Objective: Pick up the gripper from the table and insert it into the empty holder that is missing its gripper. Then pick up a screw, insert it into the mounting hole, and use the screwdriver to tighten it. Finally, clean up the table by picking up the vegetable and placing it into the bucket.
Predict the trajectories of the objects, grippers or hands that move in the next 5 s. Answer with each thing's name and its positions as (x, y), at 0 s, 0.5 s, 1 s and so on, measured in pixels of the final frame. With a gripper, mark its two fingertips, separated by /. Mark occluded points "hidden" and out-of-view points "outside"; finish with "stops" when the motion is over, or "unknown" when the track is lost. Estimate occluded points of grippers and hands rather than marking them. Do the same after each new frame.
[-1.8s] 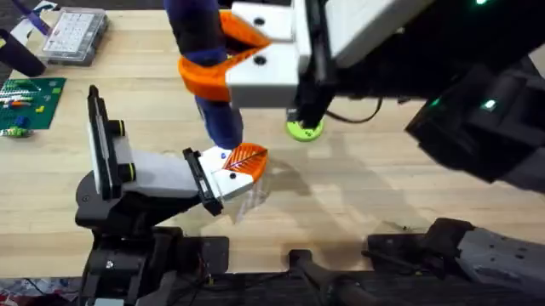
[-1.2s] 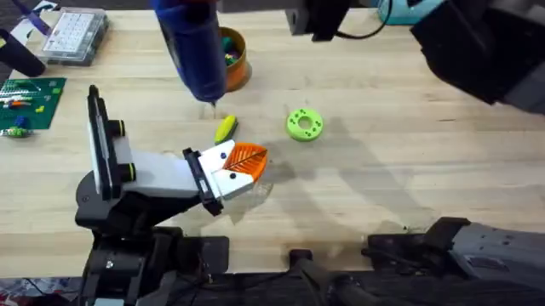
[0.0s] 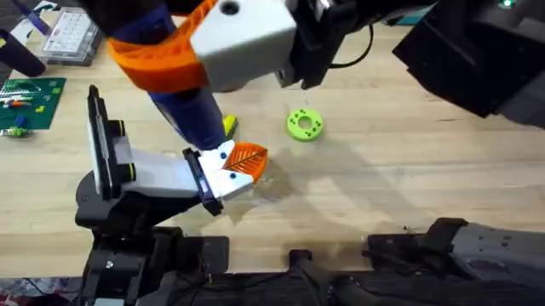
blue electric screwdriver: (149, 43) (156, 53) (155, 69) (158, 75) (167, 66) (172, 63) (170, 67) (169, 71) stops
right gripper: (109, 41)/(141, 0) (120, 57)/(145, 9) (138, 89)/(149, 33) (151, 104)/(154, 47) (157, 91)/(163, 40) (159, 84)/(167, 35) (160, 88)/(167, 40) (160, 92)/(167, 45) stops

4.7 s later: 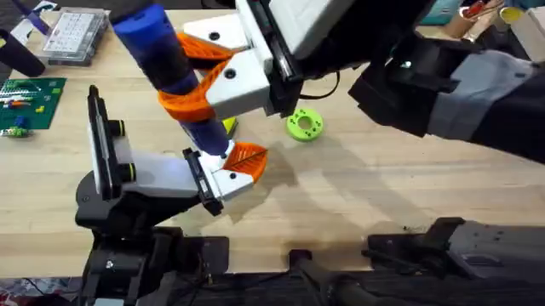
blue electric screwdriver: (168, 72) (169, 74) (170, 75) (171, 75) (172, 76) (172, 76) (175, 76) (181, 73) (182, 73) (181, 70) (170, 47)
right gripper: (159, 93)/(166, 47) (160, 94)/(167, 48) (161, 94)/(169, 50) (162, 94)/(169, 50) (163, 95)/(169, 51) (163, 95)/(170, 51) (165, 94)/(172, 51) (169, 88)/(179, 48) (169, 88)/(179, 48) (167, 85)/(178, 45) (147, 58)/(163, 25)

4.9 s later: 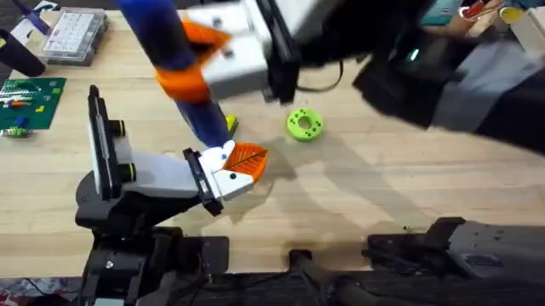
blue electric screwdriver: (174, 56) (153, 13) (263, 47) (362, 70) (387, 71) (382, 95) (377, 96) stops
left gripper: (266, 149)/(267, 151) (266, 149)/(267, 151) (266, 149)/(267, 151) (266, 149)/(267, 151) (266, 149)/(267, 151) (266, 149)/(268, 152) (262, 143)/(270, 156) (243, 121)/(274, 160) (209, 110)/(253, 134) (199, 114)/(243, 130) (192, 121)/(240, 133)
right gripper: (157, 72)/(170, 31) (108, 0)/(136, 0) (229, 45)/(252, 33) (336, 76)/(354, 55) (362, 77)/(377, 57) (361, 104)/(373, 83) (356, 101)/(376, 75) (353, 71)/(409, 45) (376, 60)/(445, 31) (378, 77)/(445, 51) (380, 88)/(445, 63)

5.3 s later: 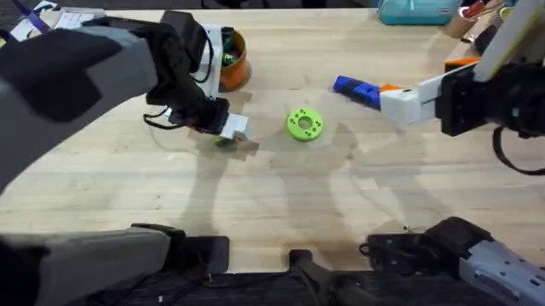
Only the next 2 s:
right gripper: (380, 88)/(445, 63) (380, 88)/(445, 63) (380, 88)/(445, 63) (382, 90)/(446, 68) (386, 93)/(447, 75)

